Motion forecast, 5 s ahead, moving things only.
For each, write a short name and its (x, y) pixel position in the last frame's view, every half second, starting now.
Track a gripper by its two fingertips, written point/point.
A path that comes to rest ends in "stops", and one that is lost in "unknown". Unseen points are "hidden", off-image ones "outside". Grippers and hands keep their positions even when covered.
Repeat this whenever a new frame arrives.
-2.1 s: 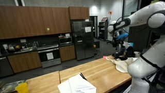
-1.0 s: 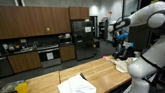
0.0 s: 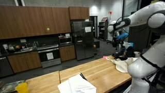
gripper: (122, 48)/(117, 50) (110, 50)/(106, 52) (105, 51)/(102, 53) (105, 51)/(102, 53) (102, 56)/(98, 57) (96, 64)/(91, 64) (95, 66)/(90, 67) (93, 67)/(88, 68) (87, 73)/(83, 74) (85, 75)/(81, 79) (86, 75)/(81, 78)

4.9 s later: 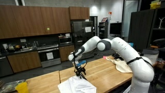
white cloth with black stripes: (77, 86) (77, 86) (77, 86) (77, 85) (80, 80) (84, 75) stops
gripper: (86, 75)/(81, 78) (84, 75)/(79, 79) (81, 75)/(77, 78) (80, 76)/(79, 76) (83, 69)/(83, 69) (86, 64)/(86, 64) (86, 64)/(86, 64) (86, 64)/(86, 64) (86, 64)/(86, 64) (86, 64)/(86, 64) (87, 64)/(85, 65)

